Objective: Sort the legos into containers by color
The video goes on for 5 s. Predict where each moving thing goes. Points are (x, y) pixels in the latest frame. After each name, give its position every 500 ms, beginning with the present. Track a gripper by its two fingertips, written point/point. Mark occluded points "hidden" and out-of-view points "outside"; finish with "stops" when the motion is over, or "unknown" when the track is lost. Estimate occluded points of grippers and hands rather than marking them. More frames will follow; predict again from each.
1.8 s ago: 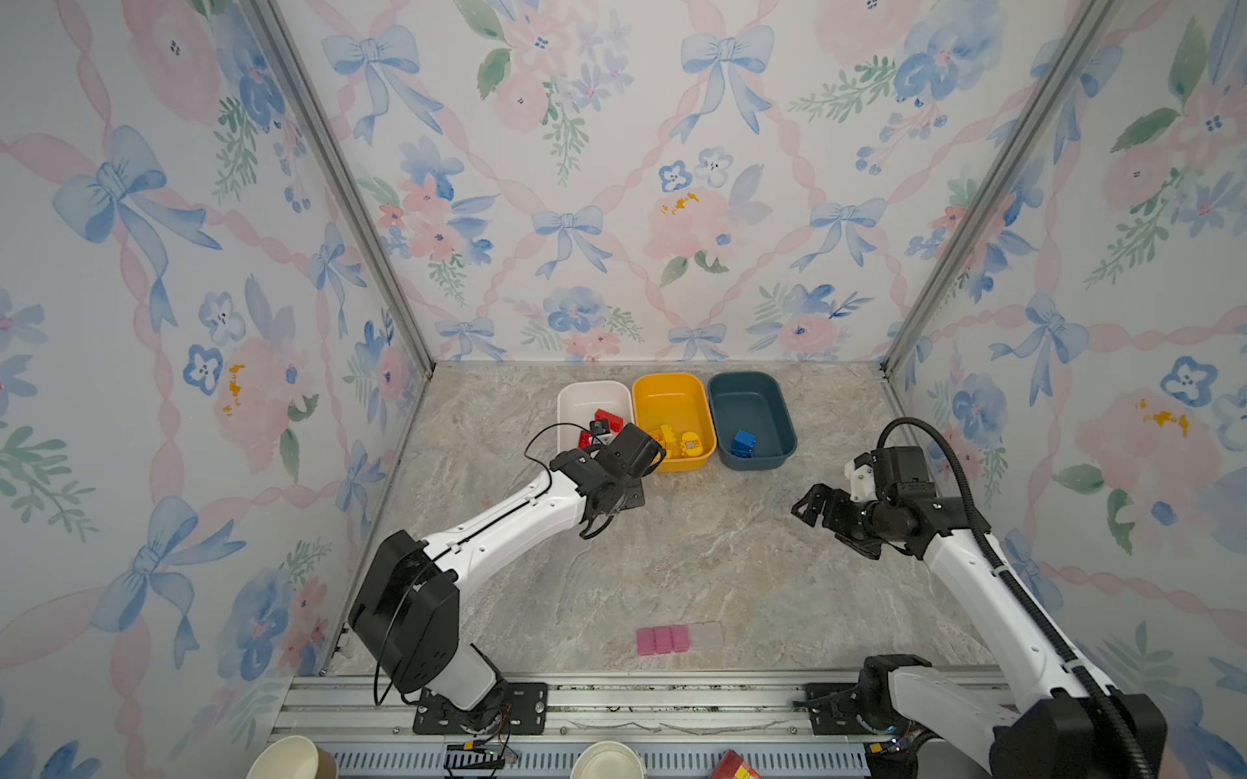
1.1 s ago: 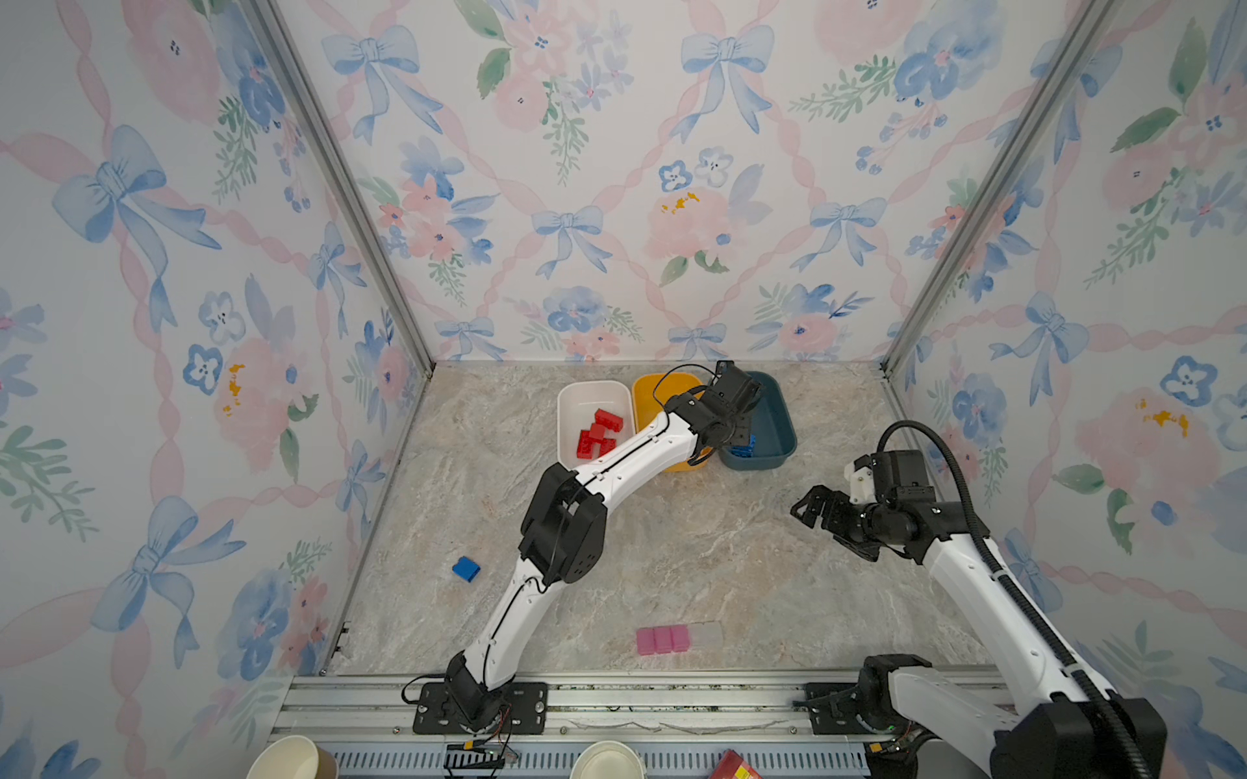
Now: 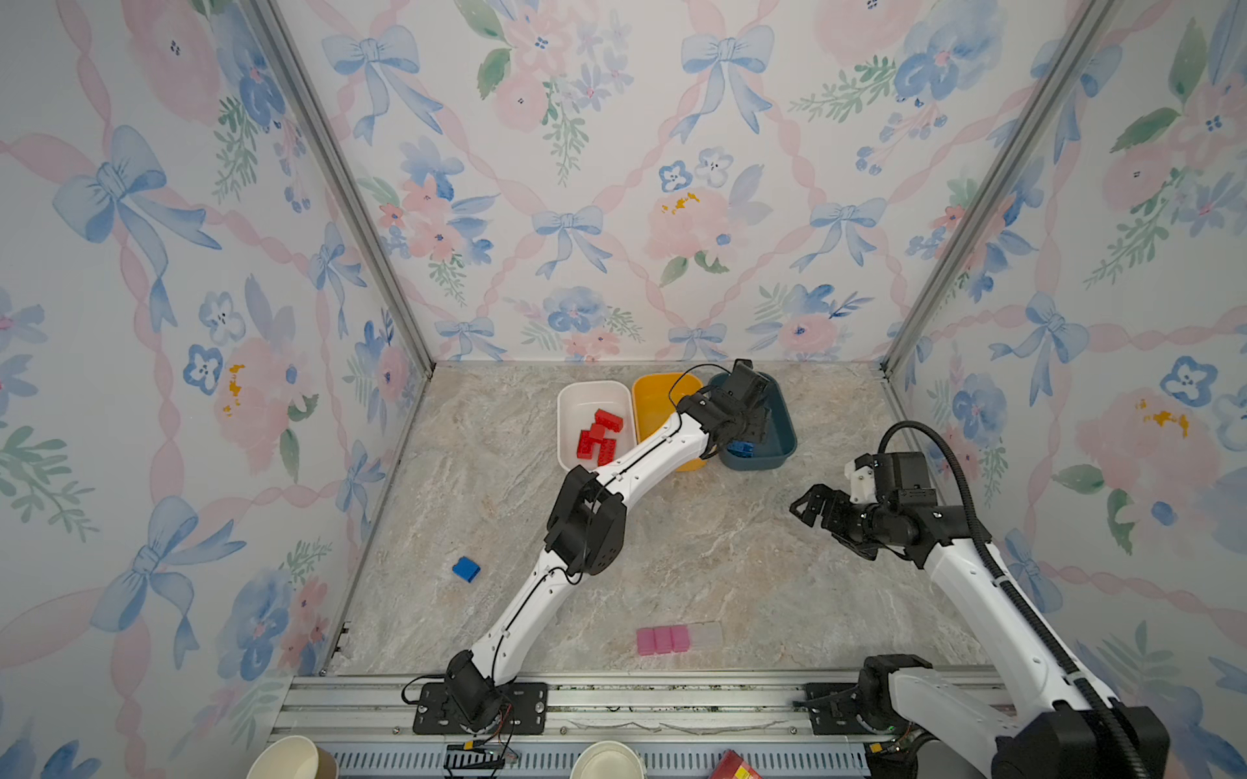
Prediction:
robot's left gripper: (730, 419)/(765, 424) (707, 412)/(748, 416) (645, 453)/(688, 455) (547, 497)/(591, 485) (487, 531)/(527, 505) (451, 560)/(487, 526) (449, 583)/(481, 550) (457, 581)/(479, 559) (465, 574)/(477, 563) (491, 558)/(504, 548) (563, 495)/(577, 489)
robot's right gripper: (792, 508)/(832, 532) (790, 508)/(830, 531) (785, 508)/(825, 530) (780, 509)/(820, 529) (776, 509)/(816, 529) (772, 507)/(811, 526) (771, 501)/(810, 520) (772, 501)/(811, 520) (771, 502)/(810, 520) (771, 502)/(810, 520) (760, 508)/(799, 525)

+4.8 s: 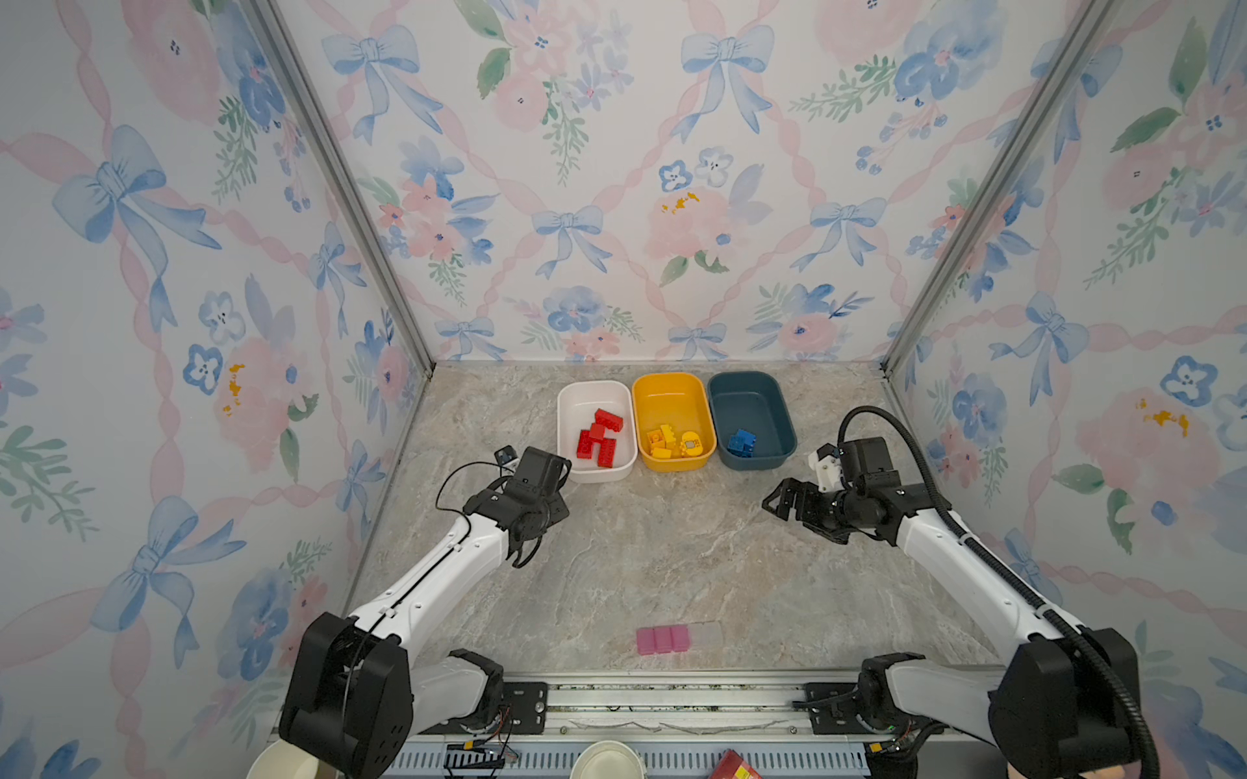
robot's left gripper: (534, 514)/(548, 506) (616, 474)/(630, 470) (687, 444)/(701, 443) (736, 422)/(750, 423) (753, 420)/(767, 421) (744, 420)/(780, 426) (718, 405)/(758, 412) (641, 414)/(684, 418) (538, 438)/(585, 435) (498, 455)/(545, 449) (485, 462)/(533, 456)
robot's right gripper: (763, 505)/(803, 522) (764, 508)/(804, 526) (767, 508)/(807, 527) (772, 509)/(813, 529) (774, 511)/(815, 531) (777, 511)/(818, 530) (777, 507)/(819, 526) (782, 483)/(828, 495) (782, 469)/(830, 474) (784, 458)/(831, 457) (798, 464)/(845, 464)

